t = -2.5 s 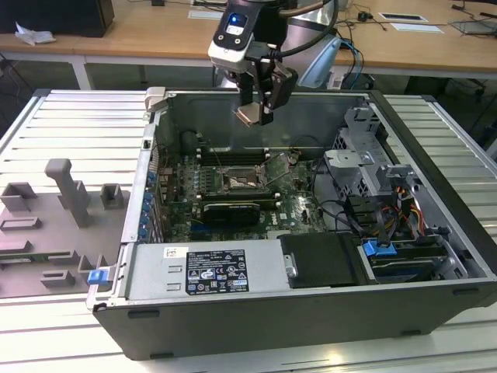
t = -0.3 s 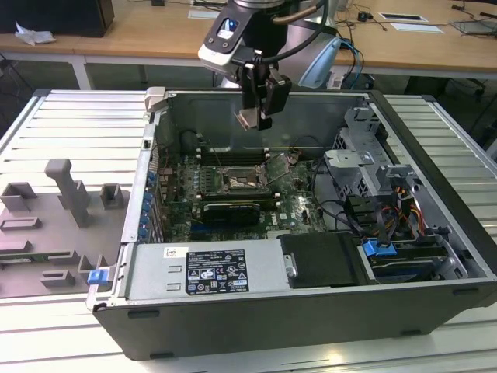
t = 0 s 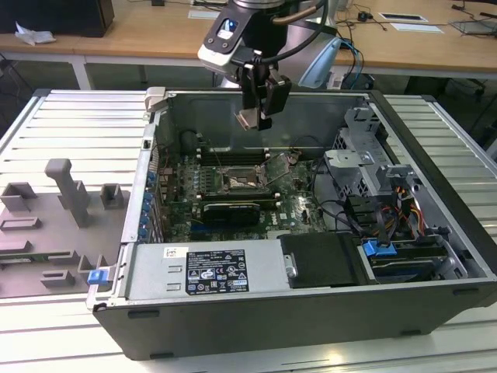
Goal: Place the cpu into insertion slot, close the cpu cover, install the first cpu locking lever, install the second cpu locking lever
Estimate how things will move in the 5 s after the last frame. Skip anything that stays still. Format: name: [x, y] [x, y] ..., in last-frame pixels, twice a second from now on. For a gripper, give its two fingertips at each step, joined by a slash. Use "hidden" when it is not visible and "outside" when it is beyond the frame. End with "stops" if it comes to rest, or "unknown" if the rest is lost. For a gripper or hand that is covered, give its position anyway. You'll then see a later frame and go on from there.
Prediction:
silver CPU chip: [251, 118] [251, 118] [251, 119] [251, 120] [251, 121] [251, 122] [251, 123] [252, 125] [252, 127] [252, 132] [252, 136]
gripper: [263, 131]/[250, 116] [263, 132]/[250, 116] [262, 132]/[251, 116] [262, 133]/[251, 117] [262, 134]/[251, 117] [261, 136]/[252, 119] [261, 137]/[253, 121] [260, 140]/[254, 123] [259, 142]/[254, 125] [258, 146]/[255, 129] [258, 150]/[254, 133]

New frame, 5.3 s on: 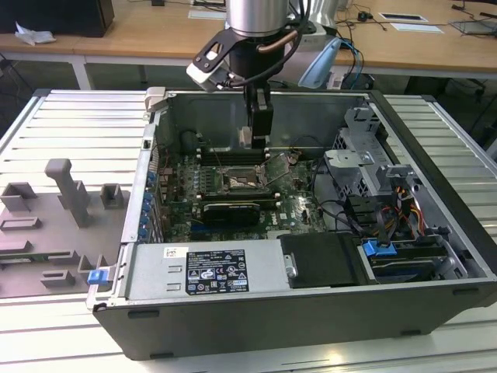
silver CPU chip: [252, 136] [251, 140] [249, 146] [248, 152] [247, 155] [247, 156] [246, 158] [246, 159] [246, 160] stops
gripper: [258, 151]/[254, 134] [257, 154]/[254, 137] [256, 160]/[253, 143] [254, 166]/[251, 149] [253, 169]/[250, 152] [253, 170]/[250, 153] [253, 171]/[250, 154] [253, 172]/[249, 155] [252, 174]/[249, 157] stops

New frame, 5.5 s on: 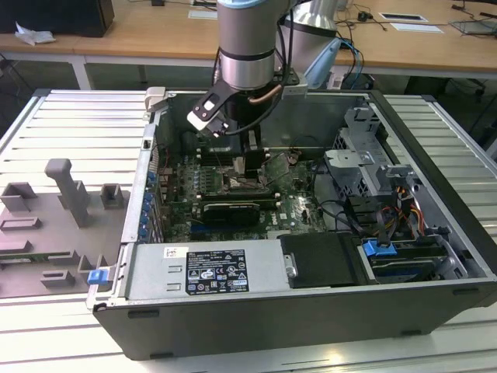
silver CPU chip: [245, 166] [244, 168] [243, 170] [242, 173] [241, 175] stops
gripper: [251, 179]/[248, 162] [248, 181]/[245, 165] [247, 183]/[244, 167] [245, 185]/[243, 170] [245, 188]/[242, 172] [245, 189]/[242, 174] [245, 190]/[243, 174] [245, 190]/[243, 174] [245, 191]/[242, 173] stops

